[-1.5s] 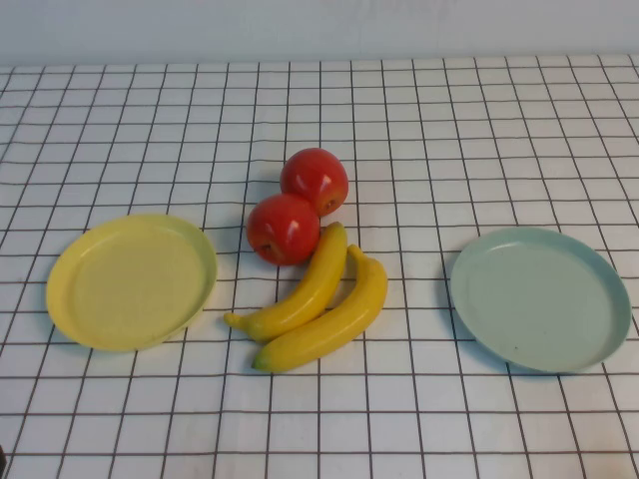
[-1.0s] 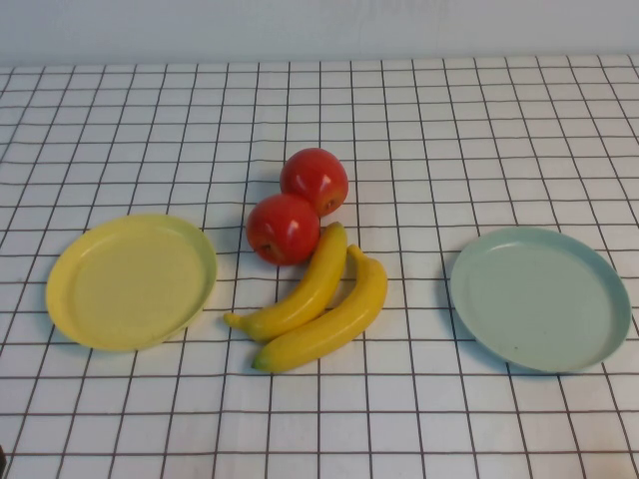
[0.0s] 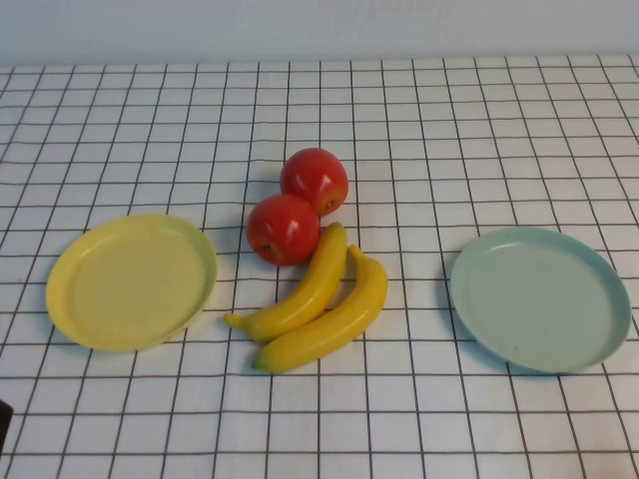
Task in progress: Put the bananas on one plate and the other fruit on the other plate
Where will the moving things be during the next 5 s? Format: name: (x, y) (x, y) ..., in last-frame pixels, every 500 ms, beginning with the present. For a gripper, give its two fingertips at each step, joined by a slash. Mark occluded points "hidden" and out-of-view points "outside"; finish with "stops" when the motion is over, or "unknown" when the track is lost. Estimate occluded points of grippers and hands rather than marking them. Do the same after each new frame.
dark red apple: (284, 230) (284, 230) (284, 230) (284, 230) (285, 230) (287, 226) (268, 212) (178, 211) (115, 249) (86, 262) (82, 277)
robot's left gripper: outside outside/(81, 308) (180, 211)/(235, 263) (211, 178)/(268, 207) (261, 195)/(312, 220) (266, 207)/(315, 232) (253, 177)/(299, 201) (125, 209)/(179, 227) (85, 224)/(141, 240) (55, 246)/(113, 259) (49, 234)/(114, 250)

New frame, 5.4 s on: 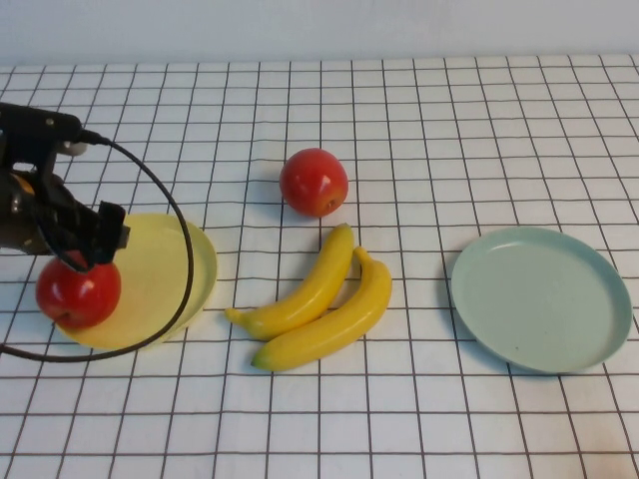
red apple: (313, 183) (313, 183) (313, 183) (310, 178) (321, 179) (315, 179) (276, 170) (222, 195) (168, 221) (148, 231) (145, 236)
robot's left gripper: (49, 224)/(116, 238) (190, 114)/(250, 139) (299, 149)/(343, 181) (301, 149)/(341, 183) (298, 159)/(338, 191) (304, 163)/(336, 188) (225, 134)/(263, 162) (127, 219)/(167, 233) (141, 196)/(180, 215) (115, 209)/(163, 229) (96, 77)/(159, 112)

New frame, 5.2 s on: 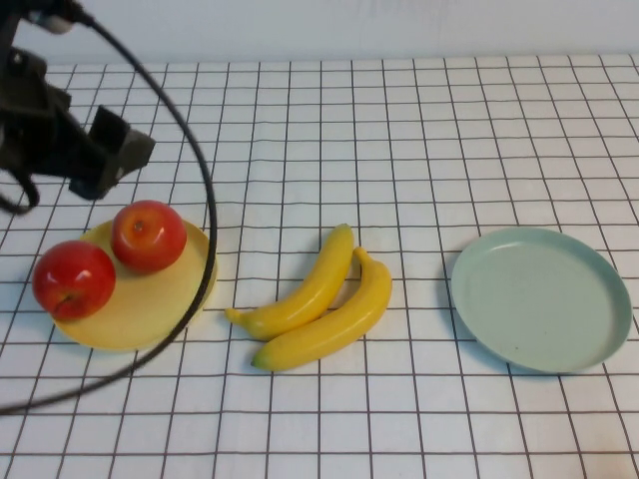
robot's left gripper: (62, 106)/(135, 144) outside outside outside outside stops
robot's right gripper: outside outside outside outside outside outside outside outside outside outside (537, 310)/(537, 310)

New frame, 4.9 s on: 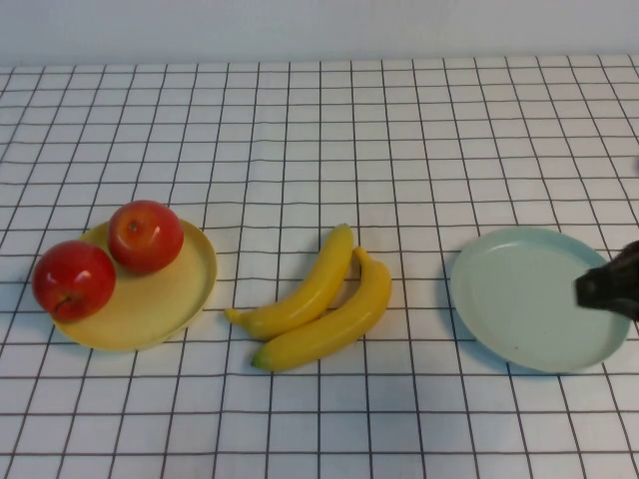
longer yellow banana: (337, 323) (337, 323) (337, 323) (337, 323) (354, 347) (471, 277) (547, 266) (582, 291) (568, 300) stops
robot's right gripper: (591, 287)/(591, 287) (372, 273)/(372, 273) (369, 274)/(374, 271) (349, 285)/(401, 274) (355, 304)/(387, 299) (416, 177)/(448, 166) (581, 240)/(607, 223) (555, 252)/(579, 238) (535, 248)/(573, 231) (389, 203)/(433, 205) (289, 250)/(332, 250)

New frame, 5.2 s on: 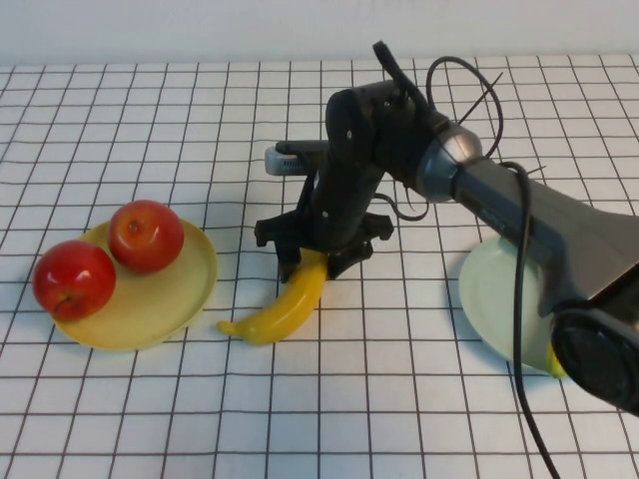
shorter yellow banana: (294, 294) (348, 279) (471, 274) (525, 298) (533, 302) (530, 297) stops
robot's right gripper: (286, 271)/(328, 269) (297, 211)/(326, 204) (486, 249)/(518, 240) (487, 268)/(513, 257) (503, 276)/(530, 265) (499, 276)/(538, 260) (542, 196)/(543, 195) outside outside outside outside

